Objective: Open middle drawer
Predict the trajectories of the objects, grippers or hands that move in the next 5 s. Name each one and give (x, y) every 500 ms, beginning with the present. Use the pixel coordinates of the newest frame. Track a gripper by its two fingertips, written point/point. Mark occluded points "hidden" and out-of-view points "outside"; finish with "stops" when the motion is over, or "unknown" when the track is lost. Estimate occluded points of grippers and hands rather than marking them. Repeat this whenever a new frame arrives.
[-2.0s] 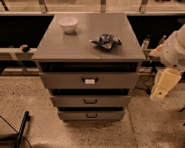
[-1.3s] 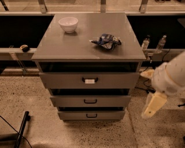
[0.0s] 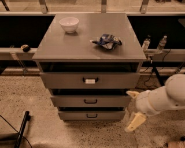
robot gripper: (127, 92)/(127, 130) (110, 100)/(114, 135) (105, 103)/(112, 138) (101, 103)/(106, 135) (99, 103)/(102, 134) (95, 103)/(99, 132) (91, 101)/(98, 127) (91, 100)/(97, 127) (90, 100)/(96, 126) (90, 100)/(96, 125) (89, 100)/(95, 124)

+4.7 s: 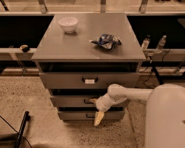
grey drawer with black handle: (90, 97) (90, 97) (90, 98) (90, 99) (90, 101) (90, 102) (90, 103) (90, 105) (90, 107) (90, 108) (90, 110)
robot gripper: (90, 100)/(95, 125) (88, 101)/(94, 123) (88, 102)/(94, 123) (88, 104)/(94, 124) (88, 107)/(94, 127) (88, 110)/(94, 130) (88, 112)/(93, 133) (88, 115)/(94, 136) (88, 118)/(94, 140) (88, 120)/(94, 142) (88, 123)/(94, 146)

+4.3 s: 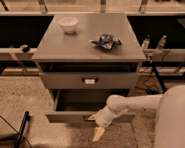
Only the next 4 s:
grey drawer with black handle: (90, 108) (90, 109) (90, 111) (90, 112) (90, 114) stops
robot gripper: (88, 119)/(94, 141) (88, 122)/(94, 145) (88, 125)/(95, 147) (90, 127)/(96, 147) (90, 132)/(97, 147) (90, 135)/(97, 147) (90, 135)/(98, 147) (100, 122)/(108, 147) (113, 116)/(118, 147)

